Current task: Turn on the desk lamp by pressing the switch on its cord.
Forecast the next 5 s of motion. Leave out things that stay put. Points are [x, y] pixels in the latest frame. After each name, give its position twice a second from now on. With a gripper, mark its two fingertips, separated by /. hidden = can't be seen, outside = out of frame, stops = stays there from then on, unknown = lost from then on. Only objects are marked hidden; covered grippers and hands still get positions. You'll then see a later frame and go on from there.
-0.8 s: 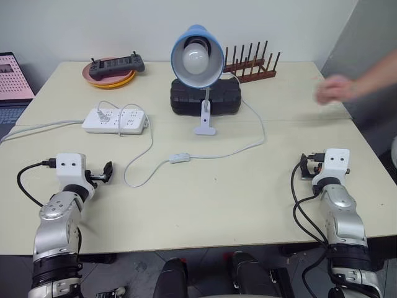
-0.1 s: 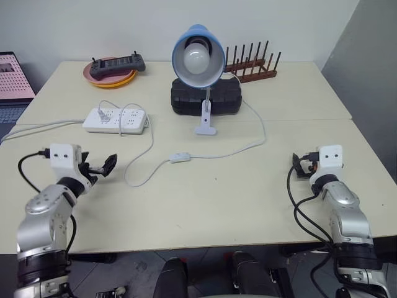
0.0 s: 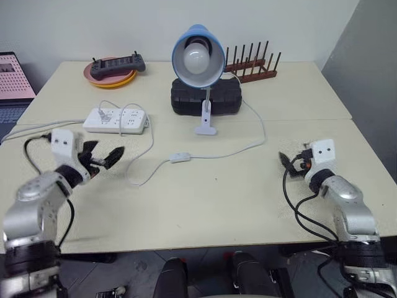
white inline cord switch: [179, 158] [179, 158] [179, 158] [197, 154] [220, 149] [236, 146] stops
left gripper: [124, 147]/[98, 141] [151, 156]/[135, 147] [177, 166]/[172, 152] [195, 162]/[190, 151] [217, 159]/[212, 149] [231, 158]/[226, 148] [233, 157]/[225, 148] stops
right gripper: [279, 151]/[305, 144] [262, 170]/[280, 155] [245, 189]/[256, 166] [240, 176]/[250, 162] [234, 164]/[239, 159] [227, 154]/[231, 157] [228, 147]/[232, 153] [228, 146]/[232, 151] [227, 147]/[231, 150] [228, 144]/[232, 150] [228, 142]/[232, 149]

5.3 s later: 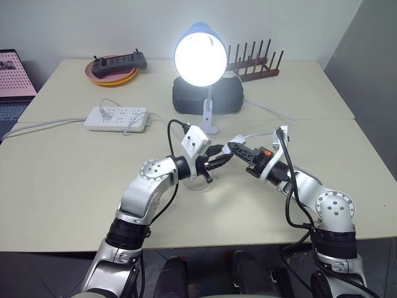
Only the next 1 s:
white inline cord switch: [234, 144] [227, 150] [218, 159]
left gripper: [233, 155]/[225, 146] [225, 159]/[218, 150] [215, 165]/[211, 156]
right gripper: [228, 143]/[231, 148] [239, 155]/[248, 156] [252, 170]/[268, 165]

